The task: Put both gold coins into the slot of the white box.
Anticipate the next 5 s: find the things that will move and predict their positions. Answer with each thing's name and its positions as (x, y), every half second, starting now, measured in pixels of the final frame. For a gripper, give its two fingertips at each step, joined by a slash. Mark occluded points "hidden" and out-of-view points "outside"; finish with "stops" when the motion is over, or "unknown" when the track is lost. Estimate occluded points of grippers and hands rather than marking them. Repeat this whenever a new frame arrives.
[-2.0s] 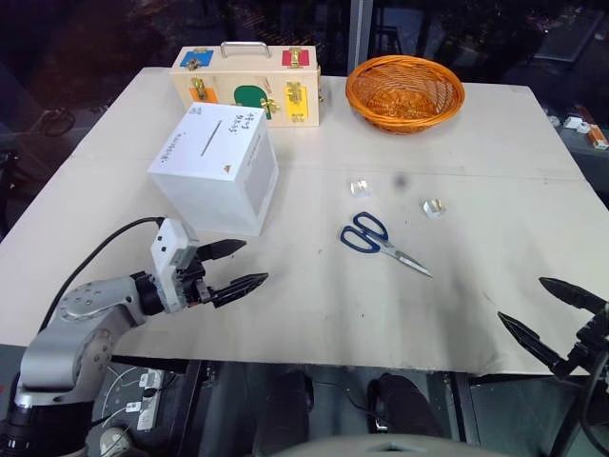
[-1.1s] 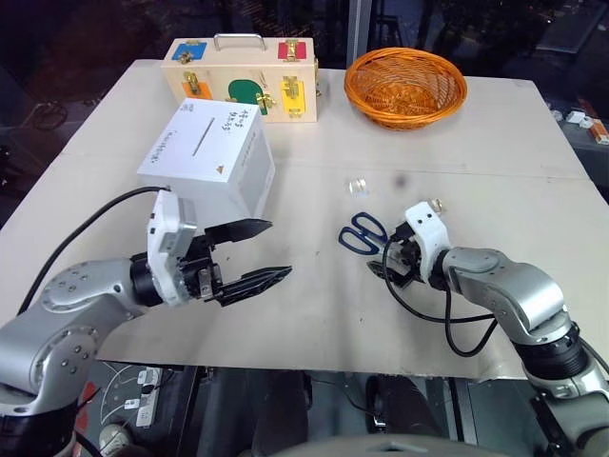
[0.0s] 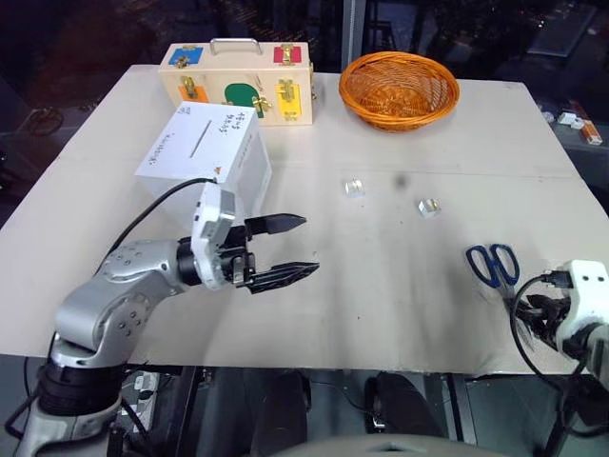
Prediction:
gold coin: (434, 205) (434, 205) (434, 205) hidden hidden (392, 179) (362, 185) (362, 184) (360, 192) (359, 198) (359, 202)
left gripper: (320, 265)/(307, 220) (319, 261)/(304, 217) (329, 252)/(307, 208) (329, 248)/(307, 205) (329, 246)/(305, 203) (339, 189)/(324, 168) (360, 187)/(353, 170) (361, 190)/(355, 181) (357, 195)/(354, 182) (344, 197)/(343, 192) (346, 200)/(346, 196)
right gripper: (509, 305)/(528, 296) (448, 231)/(479, 221) (430, 210)/(454, 202) (431, 211)/(445, 204) (434, 206)/(439, 203) (391, 183)/(395, 177) (364, 189)/(367, 181) (362, 189)/(367, 181) (360, 197)/(365, 190) (360, 201)/(364, 195) (359, 205)/(364, 198)

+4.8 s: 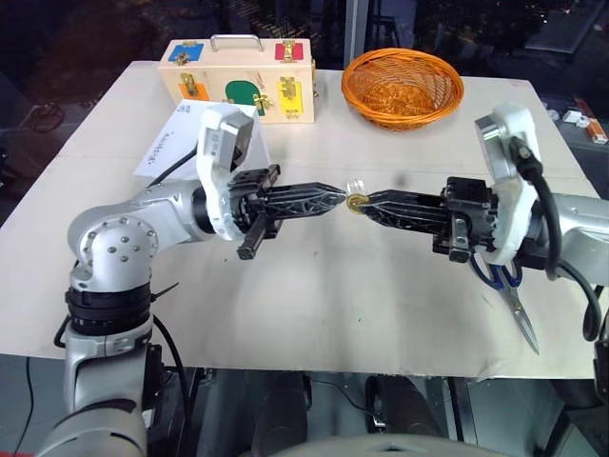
gold coin: (358, 203) (360, 201) (357, 205) (353, 208) (326, 183) (219, 92) (194, 122) (192, 130) hidden hidden hidden
left gripper: (345, 197)/(345, 193) (347, 204)/(347, 199) (349, 206)/(348, 201) (349, 208)/(348, 204) (322, 186)/(320, 181) (219, 96)/(216, 93) (196, 123)/(193, 120) (194, 131)/(192, 129) (202, 129)/(200, 125) (211, 127)/(209, 122) (252, 172)/(241, 153)
right gripper: (359, 207)/(364, 199) (360, 204)/(364, 197) (355, 208)/(361, 201) (352, 211)/(358, 204) (354, 209)/(371, 172) (355, 202)/(382, 143) (345, 187)/(371, 128) (340, 189)/(364, 127) (339, 190)/(362, 127) (338, 190)/(361, 127) (343, 193)/(368, 151)

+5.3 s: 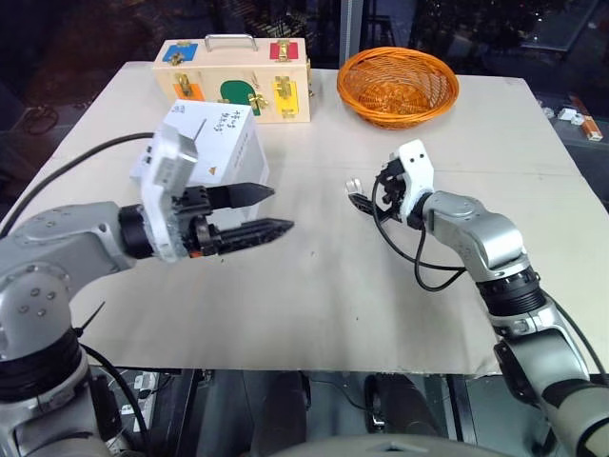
gold coin: (356, 184) (352, 184) (352, 184) (350, 173) (346, 157) (345, 156) (346, 153) (347, 150) (349, 150) (349, 148) (322, 136)
left gripper: (294, 224)/(275, 191) (292, 242)/(266, 204) (288, 241)/(260, 204) (287, 228)/(258, 194) (302, 186)/(282, 165) (340, 143)/(337, 136) (341, 151)/(339, 146) (343, 157)/(341, 153) (343, 157)/(341, 153) (342, 155)/(340, 151) (315, 141)/(312, 138)
right gripper: (348, 195)/(377, 175) (348, 185)/(362, 174) (351, 185)/(357, 180) (349, 173)/(352, 169) (343, 159)/(348, 153) (343, 158)/(349, 150) (343, 156)/(350, 147) (343, 154)/(351, 145) (342, 158)/(356, 145) (341, 164)/(359, 144) (344, 180)/(362, 139)

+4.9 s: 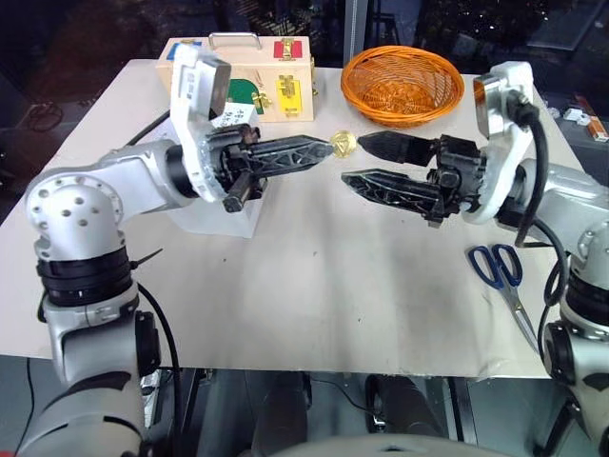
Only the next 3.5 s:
gold coin: (343, 144) (240, 105) (168, 93) (188, 121) (195, 130) (194, 133) hidden hidden
left gripper: (335, 149)/(332, 146) (237, 111)/(234, 109) (168, 98)/(166, 96) (188, 126)/(186, 123) (196, 136)/(193, 132) (195, 139)/(192, 136) (204, 140)/(202, 135) (272, 124)/(255, 115)
right gripper: (341, 176)/(358, 140) (359, 194)/(377, 136) (360, 200)/(378, 140) (358, 208)/(378, 144) (359, 212)/(379, 149) (361, 213)/(381, 149) (361, 213)/(381, 149) (388, 212)/(416, 160)

